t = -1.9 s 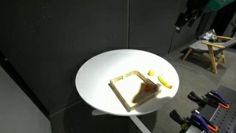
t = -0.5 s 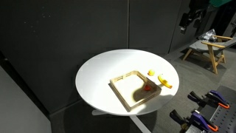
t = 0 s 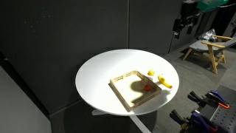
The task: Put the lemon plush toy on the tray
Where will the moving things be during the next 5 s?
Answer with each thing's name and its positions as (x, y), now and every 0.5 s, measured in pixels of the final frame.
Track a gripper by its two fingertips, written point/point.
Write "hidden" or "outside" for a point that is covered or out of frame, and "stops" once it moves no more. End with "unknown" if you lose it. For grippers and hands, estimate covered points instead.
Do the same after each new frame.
gripper: (189, 35)/(177, 39) (182, 36)/(172, 38) (177, 37)/(168, 40) (174, 42)/(164, 44) (173, 47)/(164, 50) (172, 52)/(163, 55) (165, 53)/(158, 56) (163, 53)/(156, 57) (163, 53)/(156, 57) (161, 55)/(154, 59) (159, 59)/(153, 63)

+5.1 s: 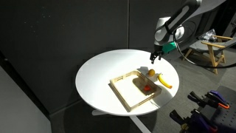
yellow lemon plush toy: (151, 73) (151, 73) (151, 73) (151, 73) (151, 73) (151, 73) (152, 72) (153, 71) (152, 69) (150, 67) (148, 65)
gripper: (159, 60)/(153, 63) (158, 63)/(152, 66) (157, 64)/(150, 68) (156, 66)/(150, 69) (156, 67)/(150, 71) (156, 68)/(150, 72) (156, 69)/(151, 72) (156, 69)/(151, 72) (157, 67)/(152, 70) (156, 64)/(151, 66) (151, 63)/(147, 66)

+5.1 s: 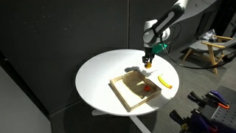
yellow lemon plush toy: (148, 65) (146, 68) (144, 71) (144, 74) (143, 77) (142, 78) (140, 82) stops
gripper: (151, 63)/(146, 66) (147, 65)/(143, 68) (147, 68)/(143, 72) (146, 71)/(143, 75) (145, 74)/(142, 78) (143, 75)/(140, 79) (145, 74)/(140, 79) (150, 70)/(144, 76) (156, 62)/(149, 67) (161, 58)/(153, 62) (164, 54)/(156, 58)

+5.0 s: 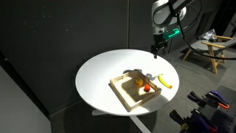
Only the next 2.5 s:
gripper: (164, 54)/(156, 58) (167, 50)/(159, 54) (171, 47)/(163, 51) (176, 45)/(168, 49) (180, 39)/(172, 43) (188, 35)/(179, 38)

